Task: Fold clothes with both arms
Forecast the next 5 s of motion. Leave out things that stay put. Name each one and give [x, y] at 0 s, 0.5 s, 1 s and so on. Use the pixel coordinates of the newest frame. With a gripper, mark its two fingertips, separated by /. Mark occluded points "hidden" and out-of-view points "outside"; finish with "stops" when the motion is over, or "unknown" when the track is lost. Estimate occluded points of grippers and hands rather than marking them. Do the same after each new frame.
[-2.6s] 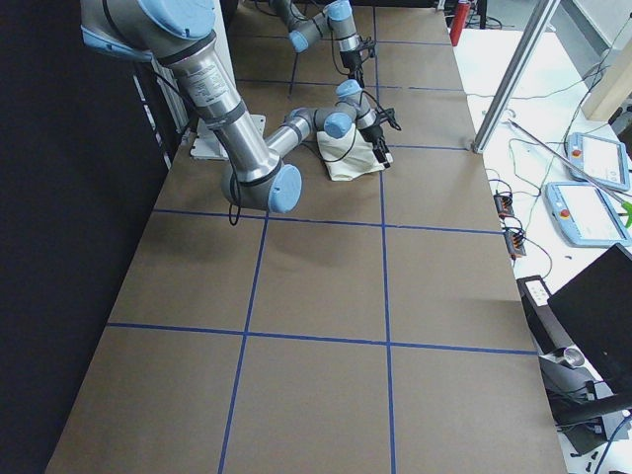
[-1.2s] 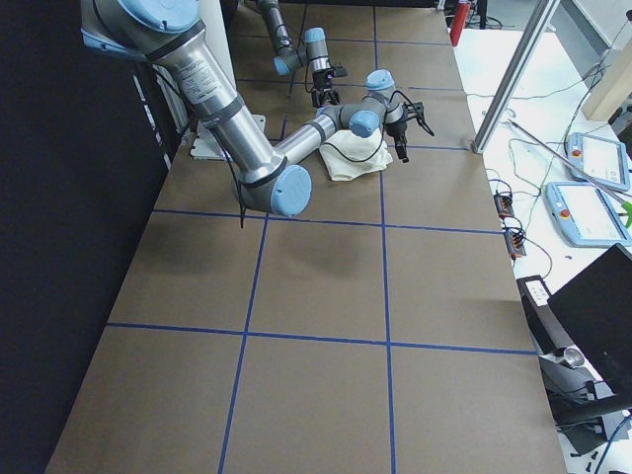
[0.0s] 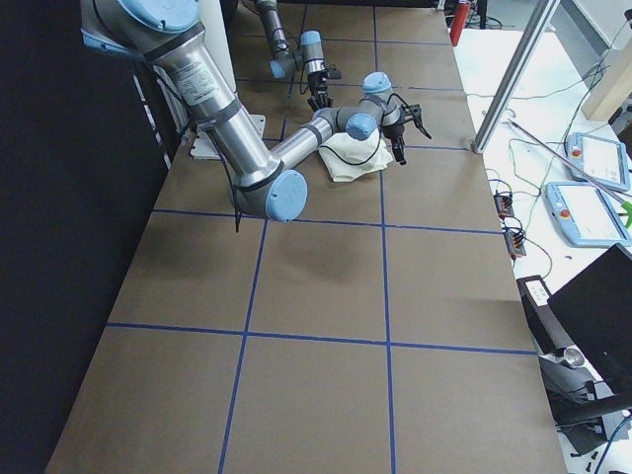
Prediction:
robot's left gripper: [327, 123]/[323, 124] [324, 123]/[324, 123] [321, 119]/[320, 119] [319, 117]/[319, 117] [323, 106]/[313, 104] [324, 111]/[316, 107] [325, 117]/[322, 113] [320, 122]/[317, 119] [318, 123]/[316, 121] [322, 110]/[318, 106] [341, 79]/[337, 81]
robot's right gripper: [402, 146]/[404, 164] [402, 147]/[403, 165] [401, 148]/[403, 165] [402, 148]/[403, 165] [402, 148]/[404, 165] [402, 147]/[404, 165] [402, 147]/[404, 164] [403, 147]/[404, 165] [403, 147]/[404, 165] [407, 143]/[408, 162] [414, 150]/[417, 171]

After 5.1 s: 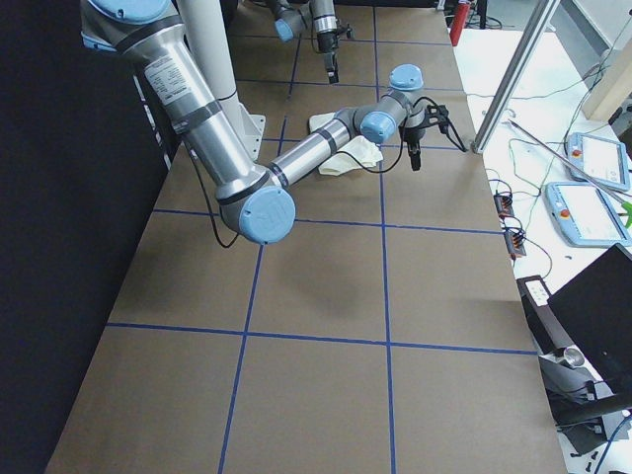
robot's left gripper: [343, 75]/[339, 77] [377, 31]/[369, 40] outside outside outside outside outside outside stops
robot's right gripper: [414, 152]/[418, 173] [414, 193]/[425, 216] [394, 246]/[405, 276] [346, 297]/[346, 332] [326, 316]/[324, 353] [337, 309]/[338, 346] stops

